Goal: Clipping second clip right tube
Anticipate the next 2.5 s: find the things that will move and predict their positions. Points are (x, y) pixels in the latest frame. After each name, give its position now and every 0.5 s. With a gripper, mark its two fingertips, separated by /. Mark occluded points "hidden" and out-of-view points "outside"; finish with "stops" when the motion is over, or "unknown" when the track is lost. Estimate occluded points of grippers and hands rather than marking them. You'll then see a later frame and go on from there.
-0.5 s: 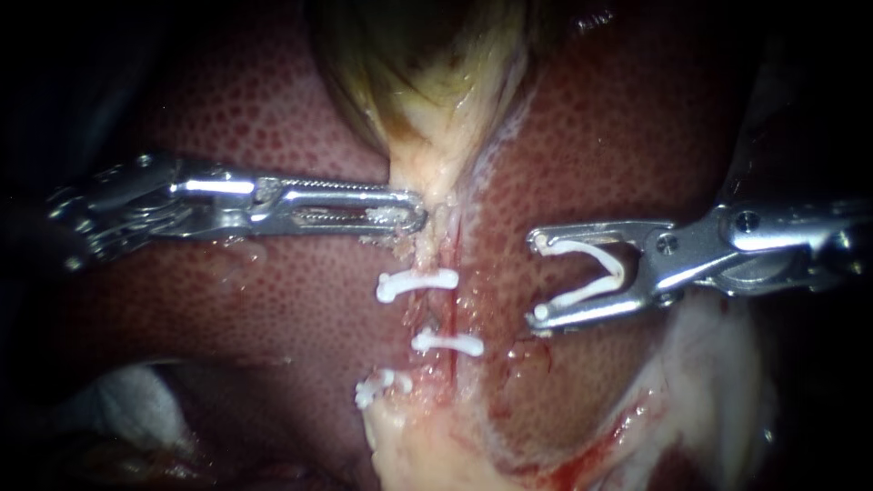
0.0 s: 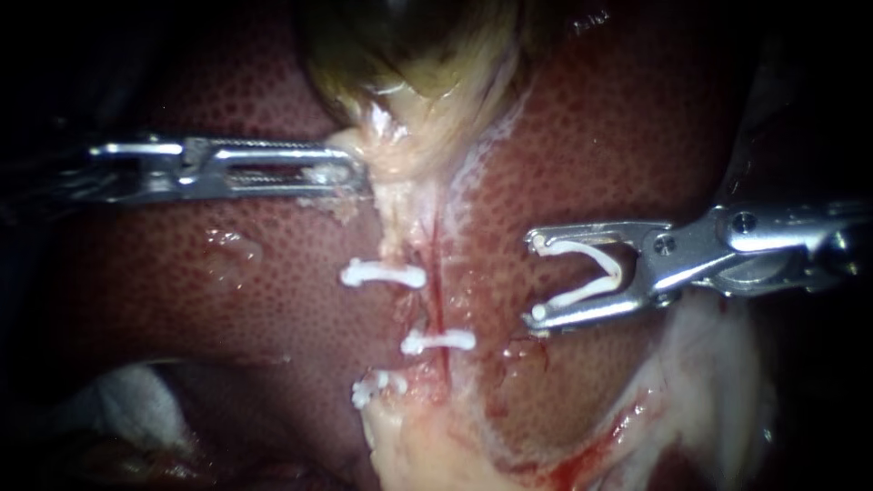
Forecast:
white surgical clip: (577, 277) (570, 281) (490, 303) (426, 333) (402, 333) (406, 326)
white surgical clip: (383, 274) (348, 263) (351, 264) (355, 266) stops
white surgical clip: (438, 341) (423, 341) (423, 341) (423, 346) (413, 360) (417, 356)
left gripper: (364, 166)/(368, 179) (326, 146)/(330, 158) (329, 150)/(333, 162) (334, 154)/(337, 166) stops
right gripper: (529, 239)/(528, 326) (522, 243)/(521, 330) (456, 273)/(447, 343) (397, 307)/(383, 367) (366, 338)/(364, 356) (368, 330)/(366, 348)

